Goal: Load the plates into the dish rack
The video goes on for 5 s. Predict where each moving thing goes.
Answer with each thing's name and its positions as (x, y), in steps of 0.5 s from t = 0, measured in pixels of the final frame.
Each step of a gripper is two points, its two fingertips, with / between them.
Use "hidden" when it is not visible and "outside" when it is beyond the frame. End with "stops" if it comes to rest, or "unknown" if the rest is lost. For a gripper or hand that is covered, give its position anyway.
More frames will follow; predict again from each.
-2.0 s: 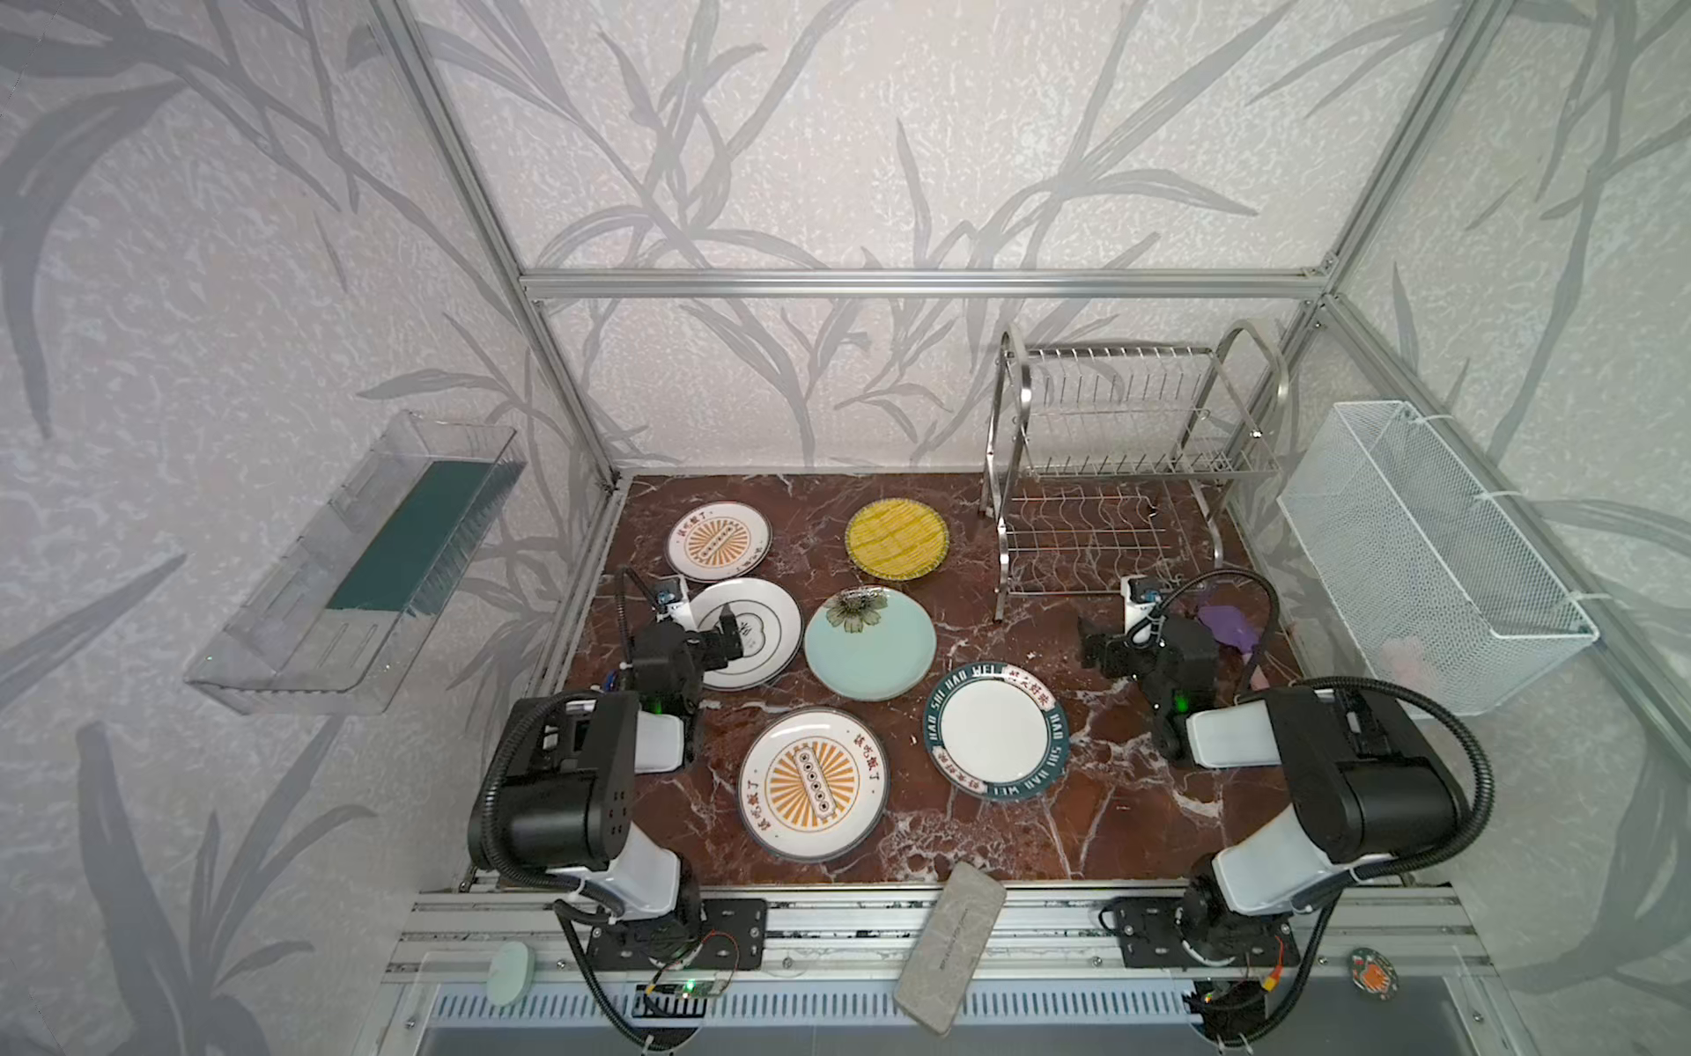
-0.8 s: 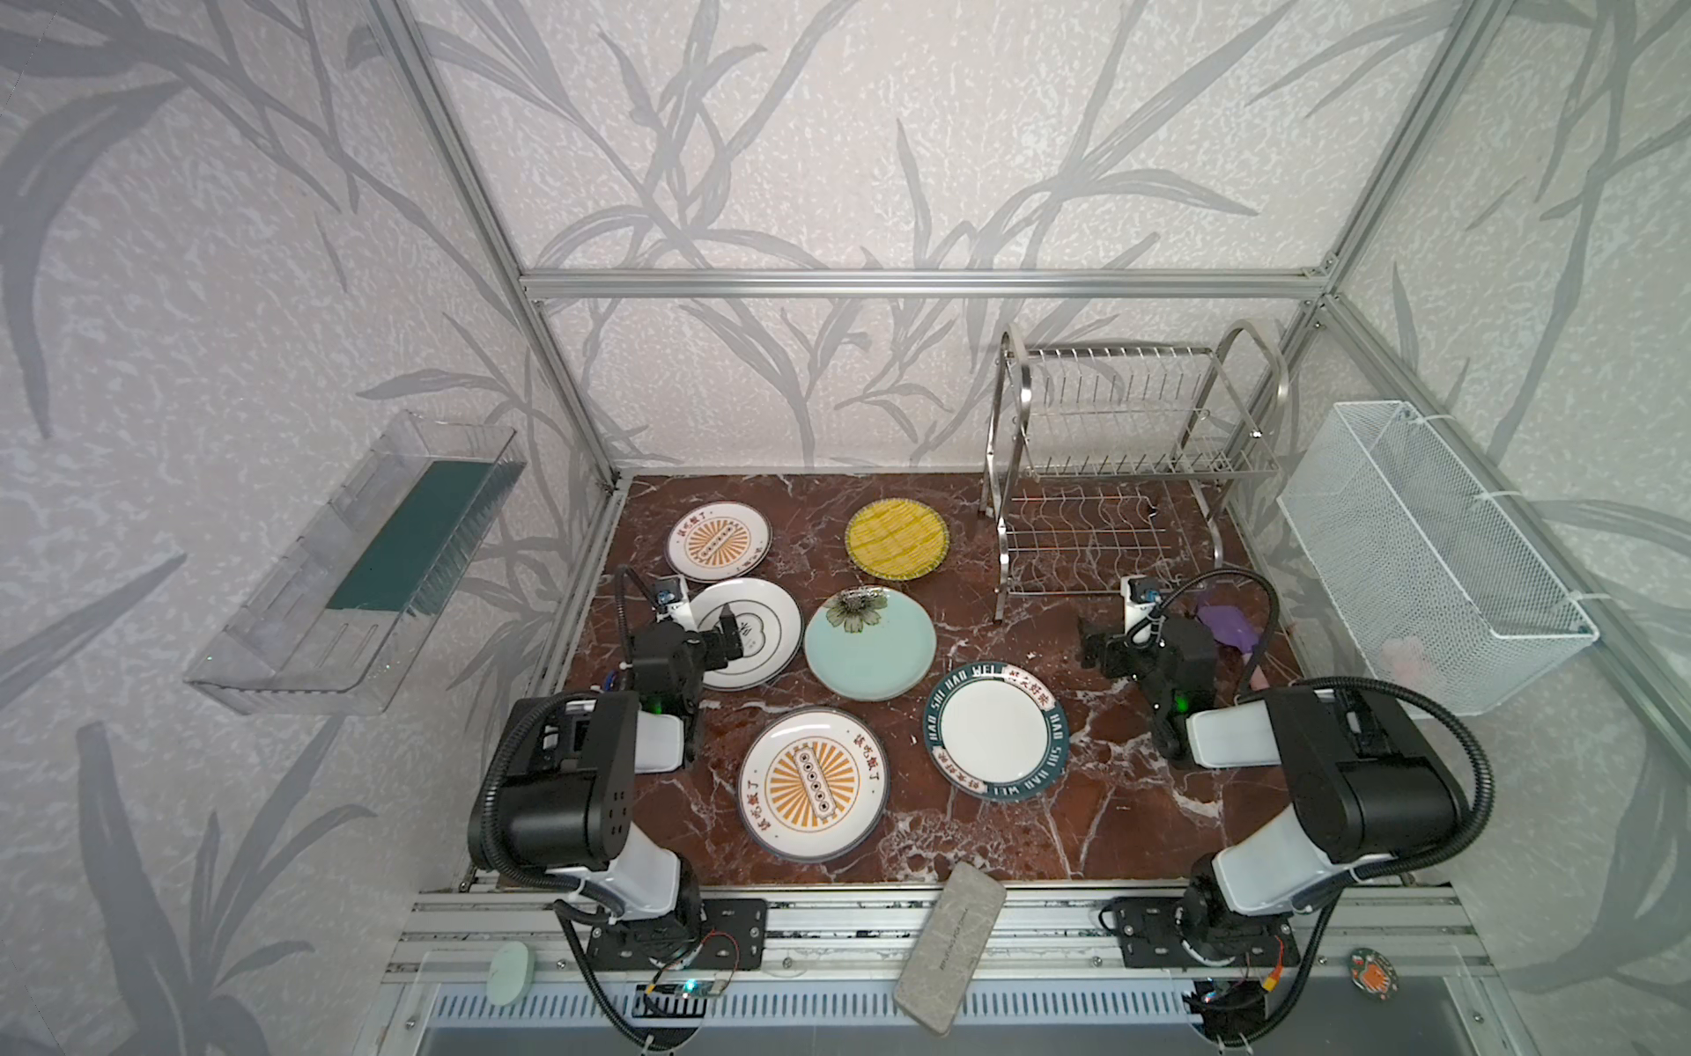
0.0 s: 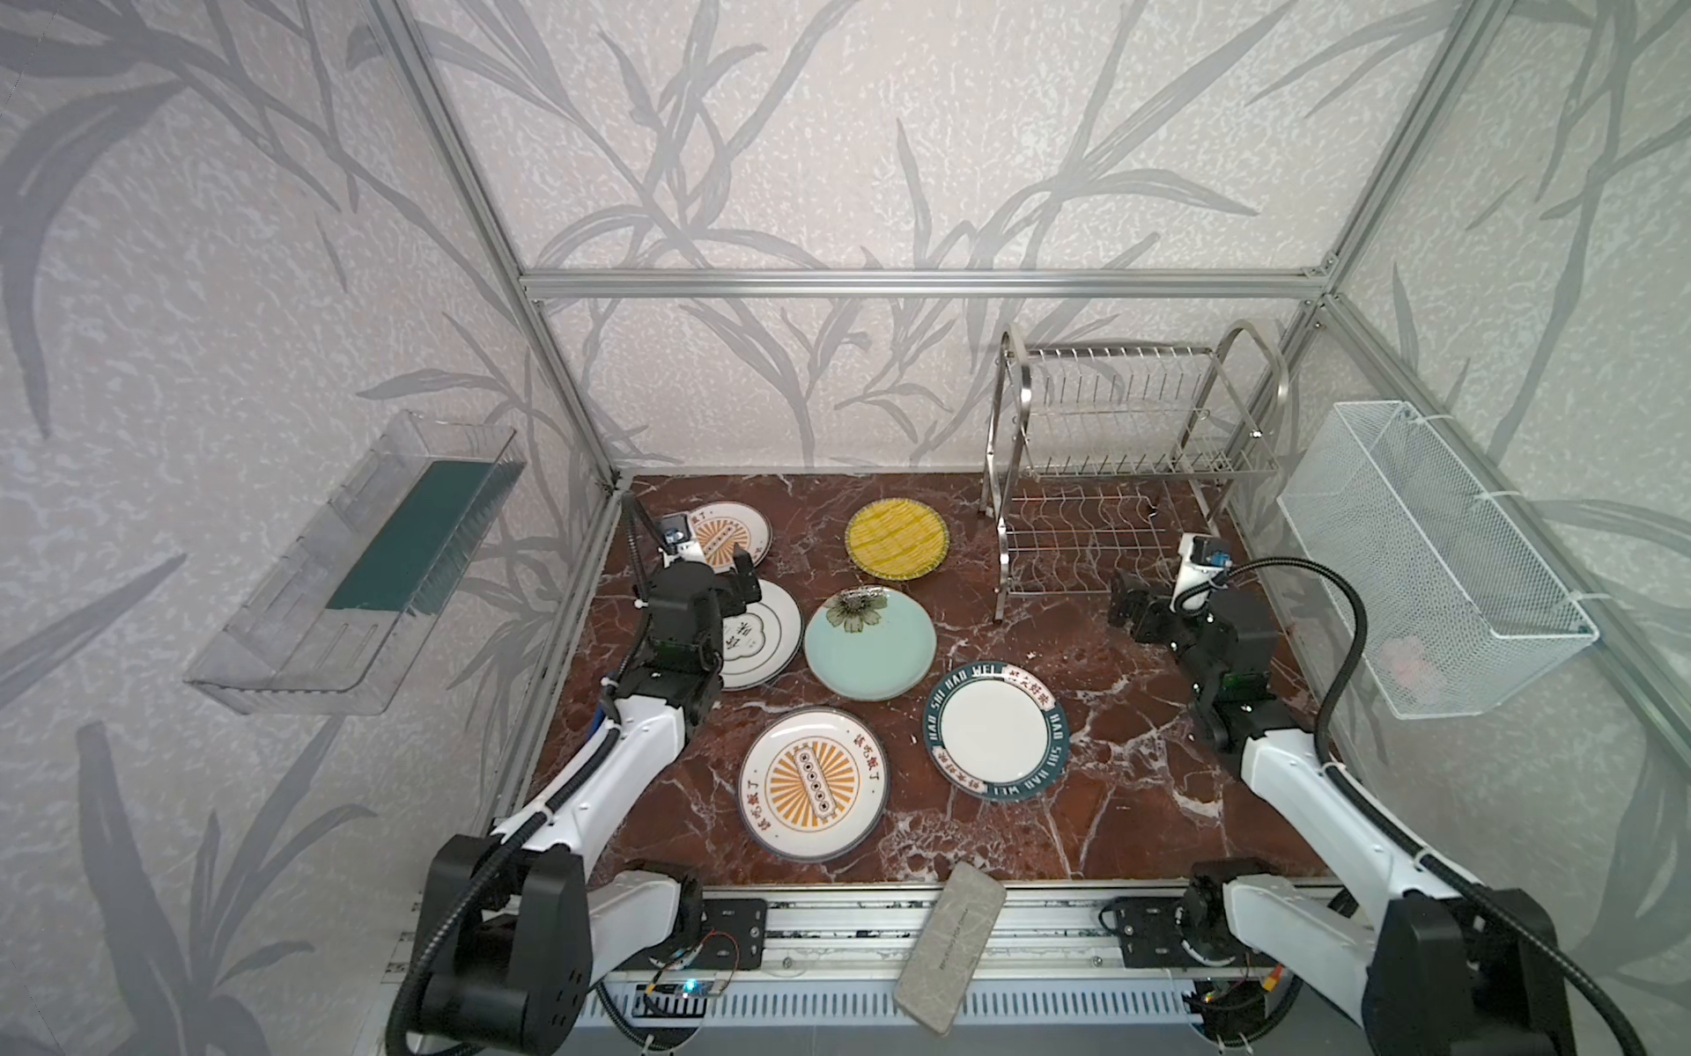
white plate with dark green lettered rim: (996, 731) (996, 731) (996, 731) (996, 731) (996, 731) (996, 731) (992, 731) (988, 729) (999, 726) (1004, 694) (976, 665)
robot's left gripper: (664, 564)/(732, 548) (700, 597)/(765, 581) (725, 624)/(786, 608) (726, 639)/(785, 621) (730, 639)/(788, 621) (741, 651)/(796, 635) (733, 657)/(790, 639) (745, 654)/(803, 636) (752, 649)/(809, 632) (766, 647)/(818, 630) (830, 652)/(868, 640)
robot's right gripper: (1112, 573)/(1178, 578) (1064, 640)/(1122, 643) (1055, 695)/(1096, 705) (1056, 721)/(1085, 732) (1050, 729)/(1072, 739) (1039, 727)/(1053, 736) (1040, 729)/(1048, 734) (1040, 728)/(1044, 730) (1054, 723)/(1057, 725) (1061, 695)/(1064, 696) (1025, 662)/(1028, 663)

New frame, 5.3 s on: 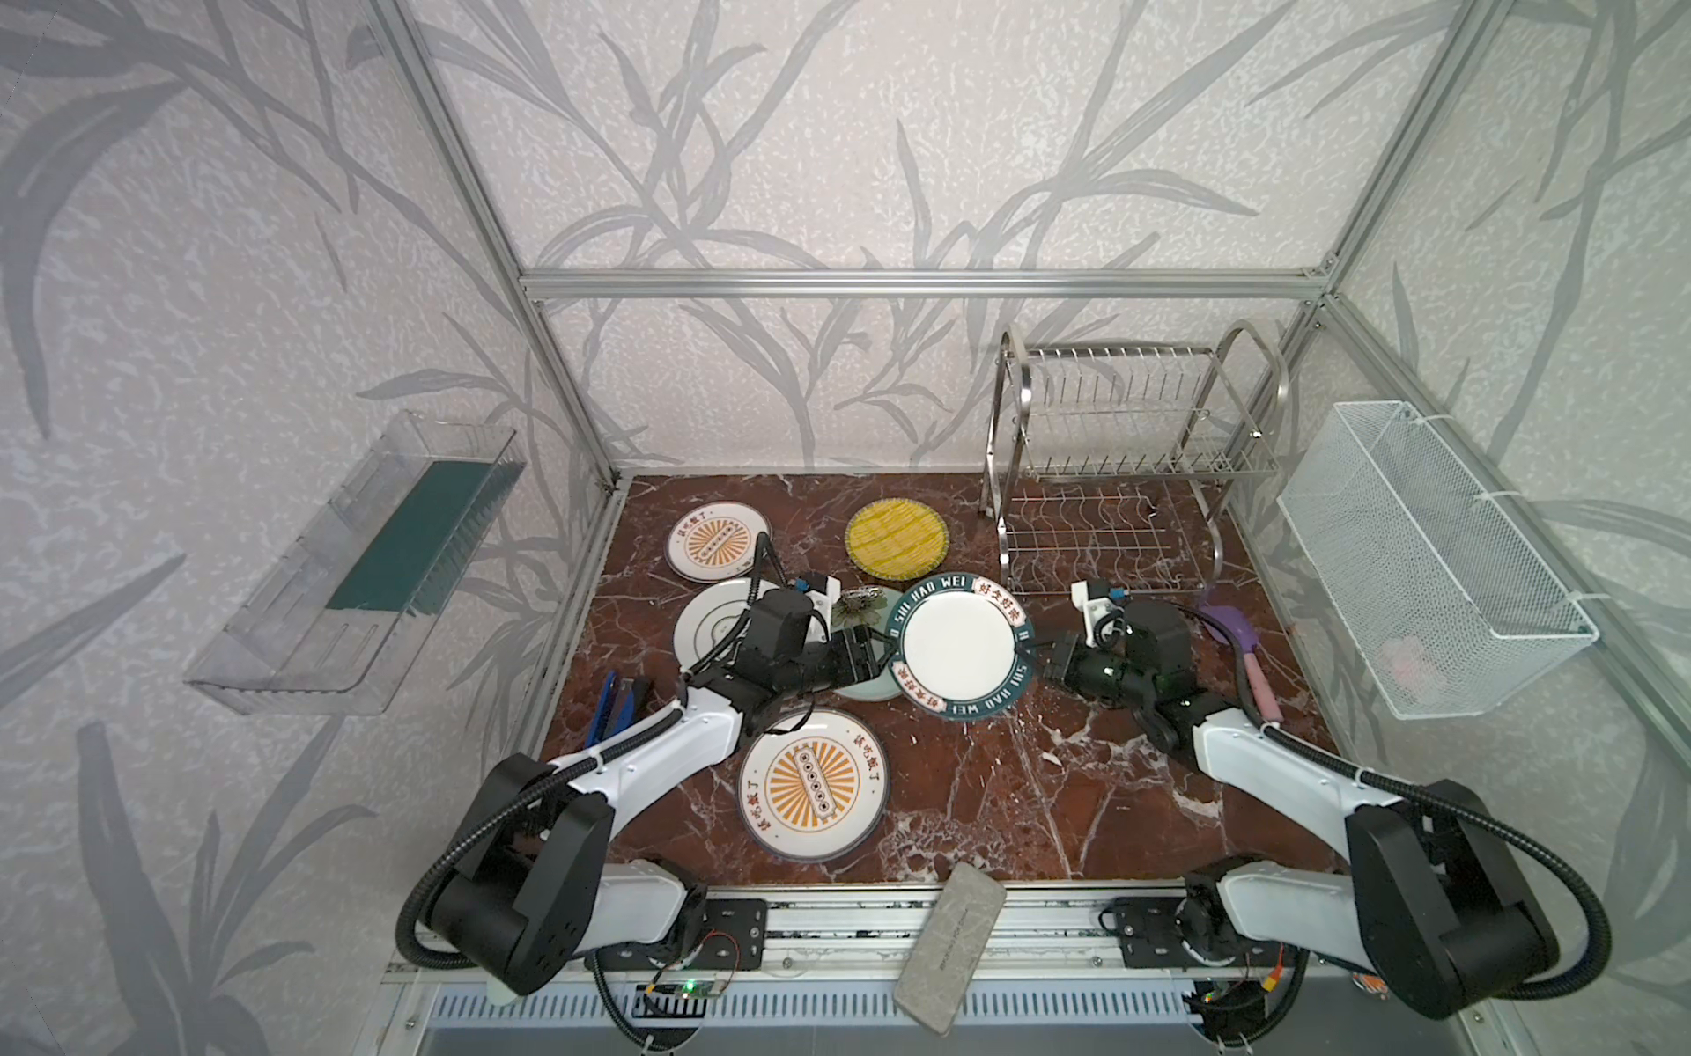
white plate with dark green lettered rim: (959, 647) (951, 644) (953, 639) (956, 630) (958, 624) (955, 619) (967, 608) (983, 597) (1049, 478) (1144, 367) (1166, 358)
robot's left gripper: (863, 655)/(896, 645) (888, 646)/(902, 642) (902, 639)/(902, 639) (906, 634)/(906, 634) (909, 626)/(909, 626) (904, 624)/(904, 624) (893, 627)/(899, 624) (862, 621)/(880, 619) (843, 645)/(863, 645) (836, 646)/(856, 646) (819, 618)/(842, 621)
robot's right gripper: (1015, 647)/(1017, 649) (1004, 643)/(1007, 644) (1007, 640)/(1010, 642) (1004, 630)/(1012, 635) (991, 630)/(999, 634) (979, 621)/(982, 623) (980, 623)/(982, 625) (1011, 595)/(1015, 595) (1082, 481)/(1088, 480) (1173, 378)/(1181, 378) (1227, 345)/(1237, 346)

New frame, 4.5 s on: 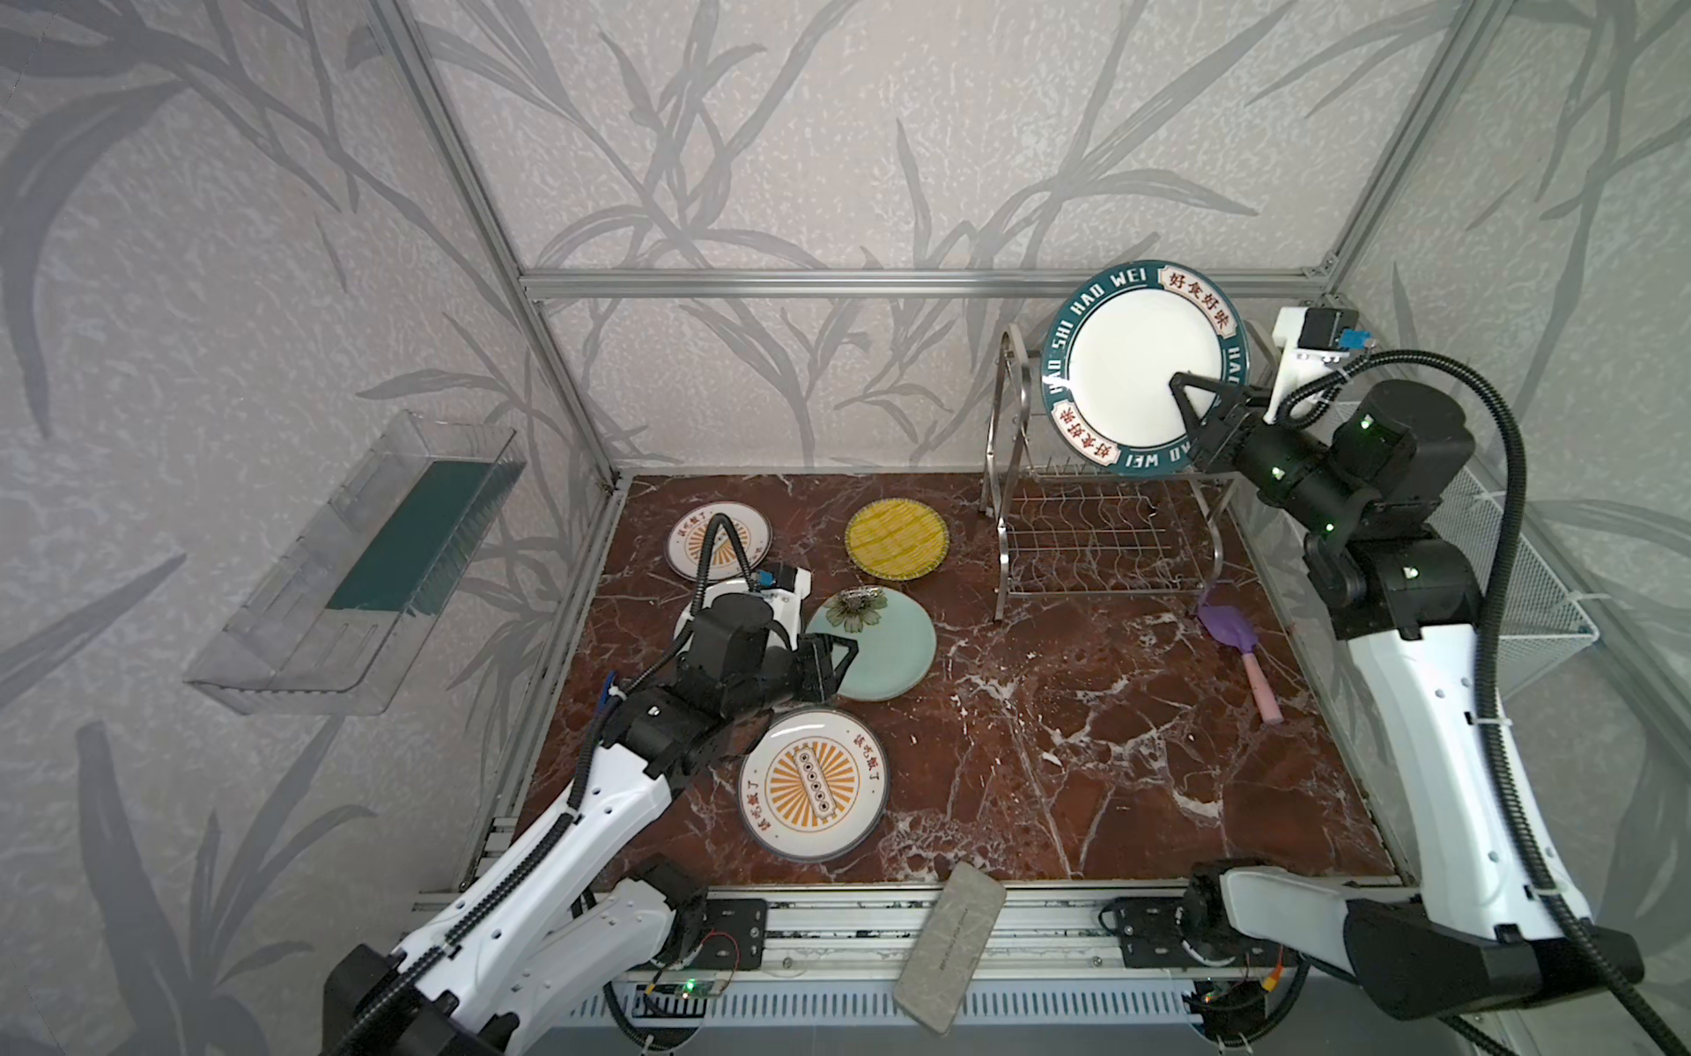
white plate with dark green lettered rim: (1144, 367) (1166, 358) (1188, 349) (1216, 335) (1221, 346) (1220, 367) (1223, 376) stops
robot's left gripper: (836, 646)/(856, 646) (819, 618)/(842, 621) (823, 587)/(844, 592) (824, 599)/(844, 604) (814, 609)/(834, 613) stops
robot's right gripper: (1173, 378)/(1181, 378) (1227, 345)/(1237, 346) (1225, 350)/(1237, 350) (1259, 319)/(1271, 319) (1240, 350)/(1251, 350) (1250, 361)/(1261, 361) (1251, 373)/(1261, 372) (1254, 377)/(1264, 376) (1253, 379)/(1266, 379) (1243, 377)/(1276, 377) (1238, 358)/(1301, 358)

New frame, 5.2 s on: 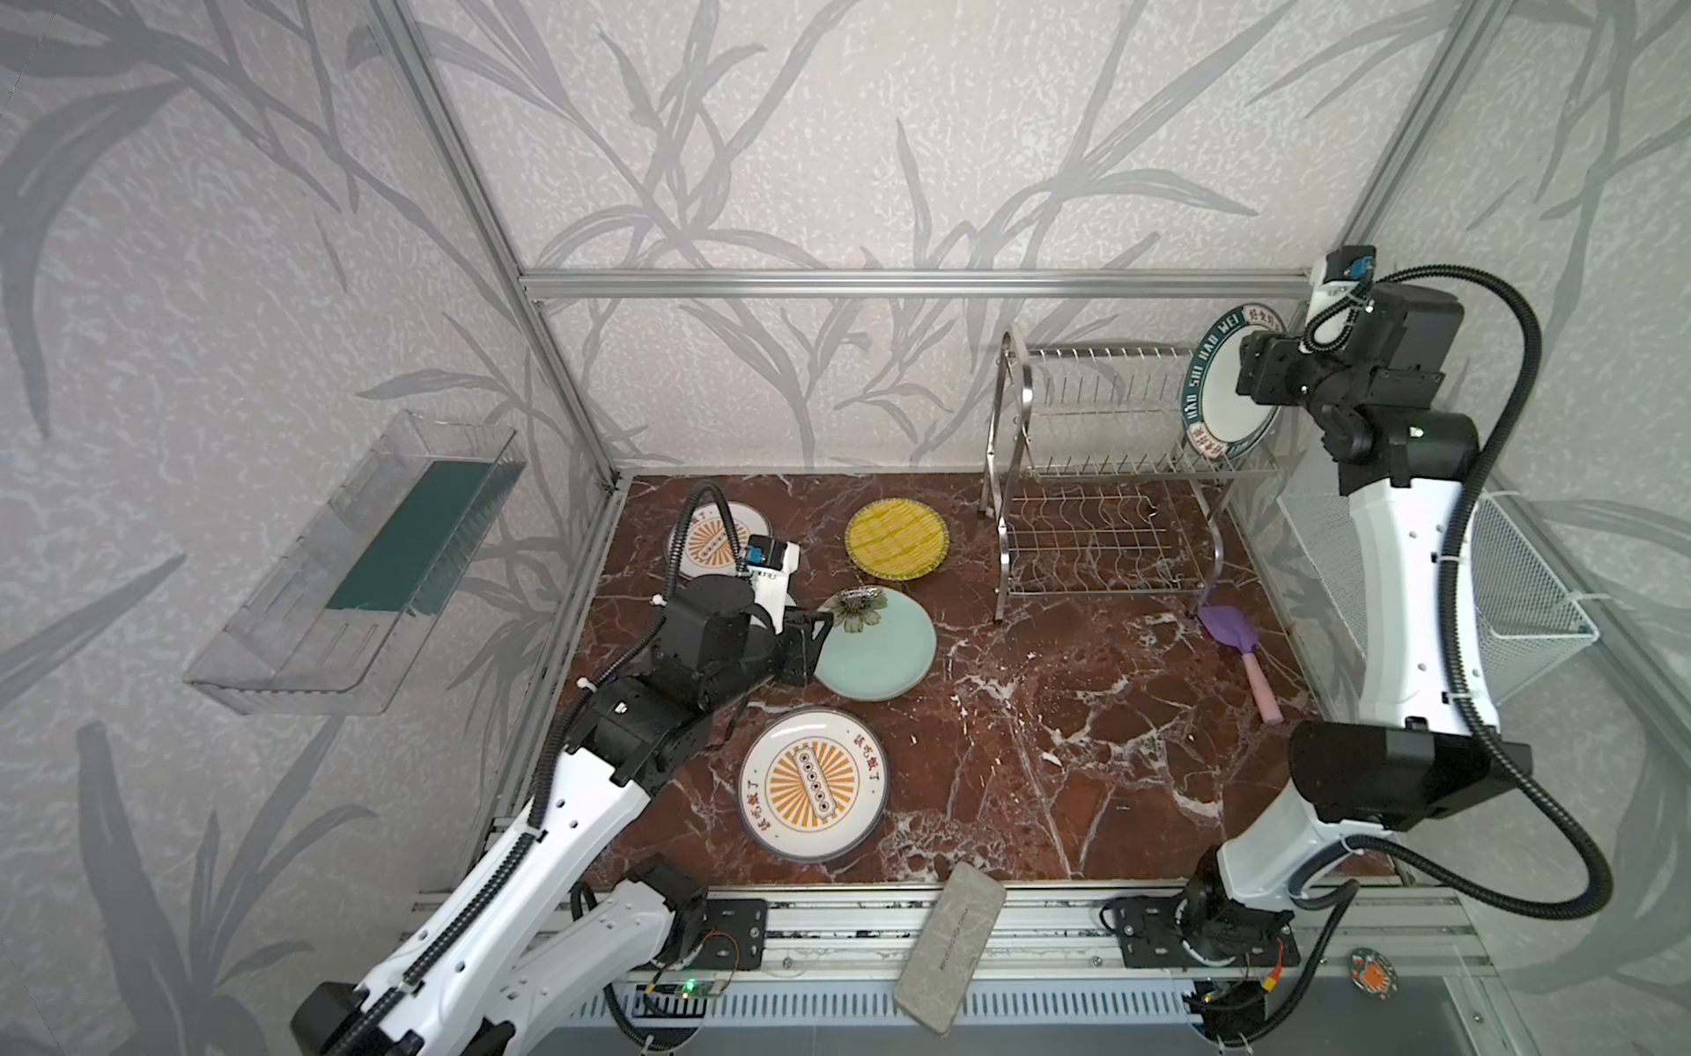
mint green plate with flower: (869, 642) (869, 642) (869, 642) (869, 642) (869, 642) (869, 642) (869, 642) (868, 643) (868, 647) (891, 648) (914, 649)
robot's left gripper: (811, 613)/(832, 617) (809, 602)/(830, 605) (810, 638)/(829, 639) (797, 652)/(815, 651) (787, 665)/(803, 660) (794, 664)/(810, 659) stops
robot's right gripper: (1244, 342)/(1311, 342) (1182, 396)/(1239, 394) (1057, 589)/(1096, 585) (991, 643)/(1024, 641) (952, 671)/(973, 678) (928, 670)/(946, 679) (913, 657)/(926, 665) (913, 660)/(919, 664) (916, 658)/(919, 660) (953, 659)/(956, 661) (966, 655)/(969, 657)

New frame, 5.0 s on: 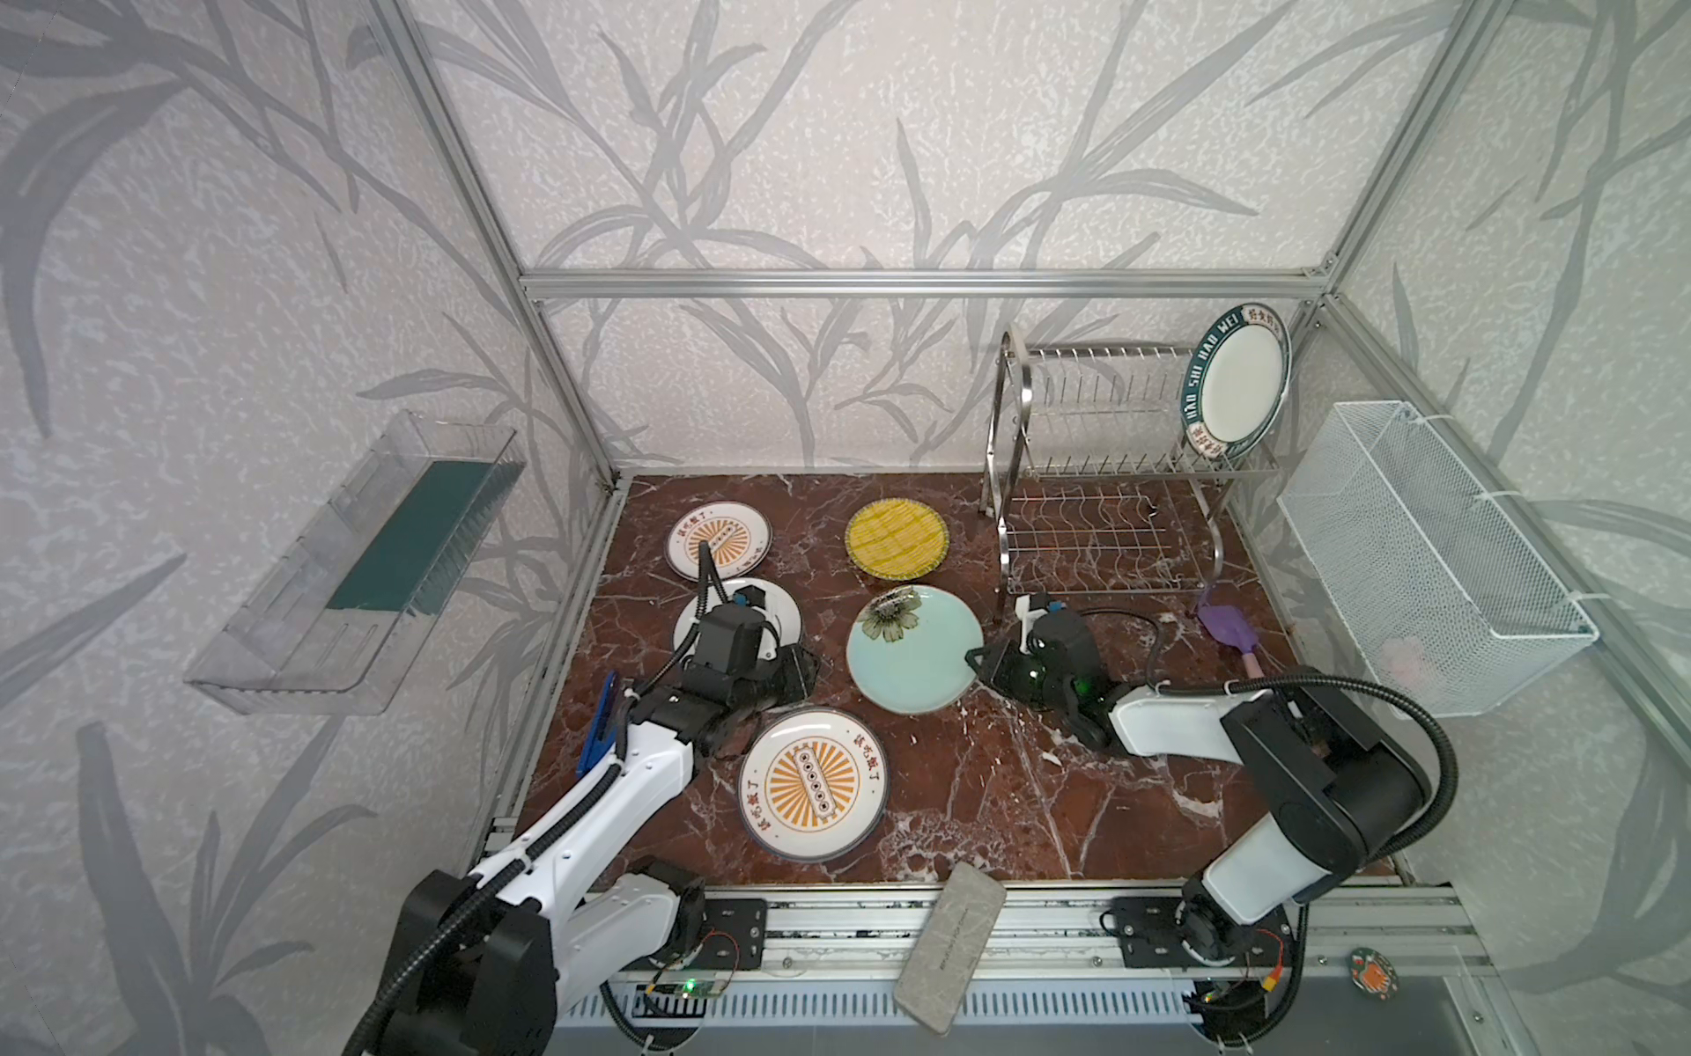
mint green plate with flower: (914, 649) (902, 658) (892, 647) (889, 641) (891, 630) stops
robot's left gripper: (802, 667)/(820, 662) (815, 658)/(832, 653) (818, 656)/(835, 651) (827, 653)/(837, 650) (837, 640)/(837, 639) stops
robot's right gripper: (966, 655)/(969, 657) (958, 661)/(960, 663) (949, 646)/(952, 648) (946, 640)/(948, 642) (947, 634)/(949, 636) (944, 628)/(951, 633) (941, 628)/(948, 633) (937, 622)/(944, 628) stops

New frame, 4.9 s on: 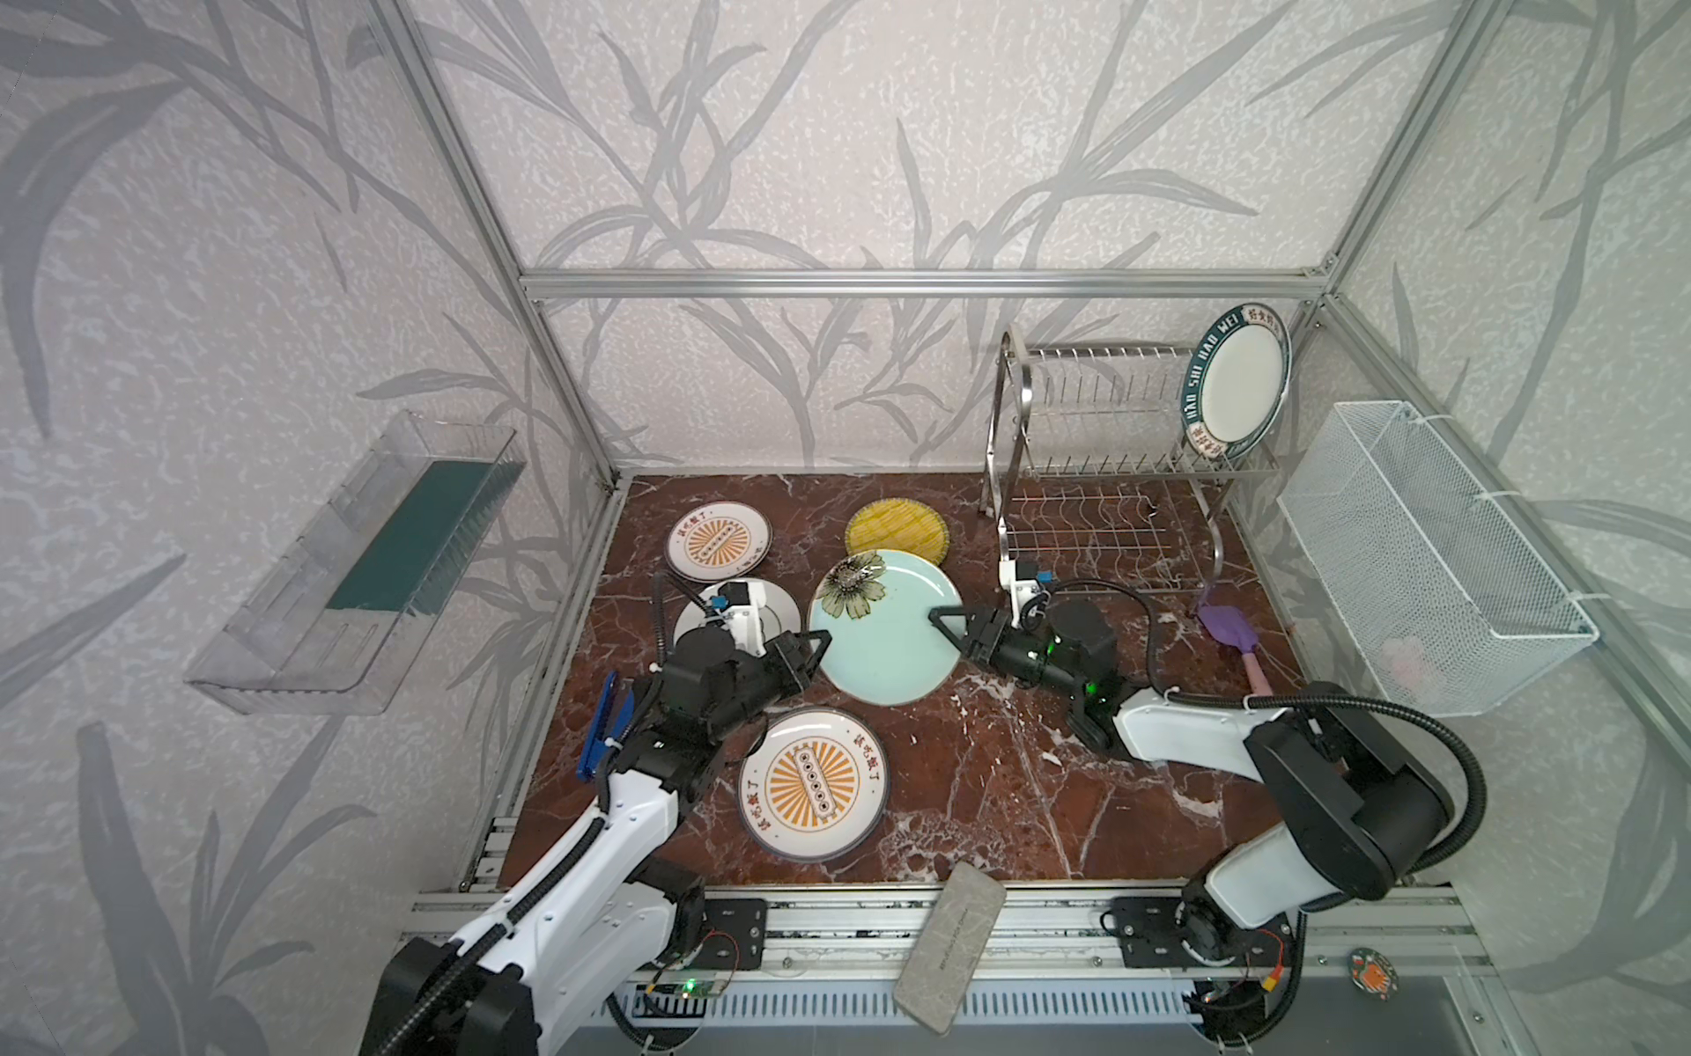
mint green plate with flower: (885, 626) (887, 622) (888, 620) (896, 618) (910, 613) (925, 608) (984, 571) (1062, 486) (1131, 423) (1187, 390) (1215, 381)
robot's left gripper: (829, 635)/(829, 635) (832, 634)/(832, 634) (831, 630)/(831, 630) (828, 630)/(830, 629) (824, 634)/(837, 628) (823, 629)/(844, 621) (824, 629)/(845, 622) (828, 611)/(851, 605) (818, 593)/(846, 592) (805, 599)/(836, 605) (806, 606)/(836, 613)
robot's right gripper: (931, 614)/(941, 623) (930, 615)/(936, 620) (932, 615)/(934, 617) (931, 616)/(933, 618) (933, 621)/(935, 623) (962, 610)/(965, 612) (1031, 573)/(1034, 575) (1120, 480)/(1122, 482) (1192, 409)/(1198, 410) (1250, 384)/(1259, 386) (1266, 363)/(1276, 365)

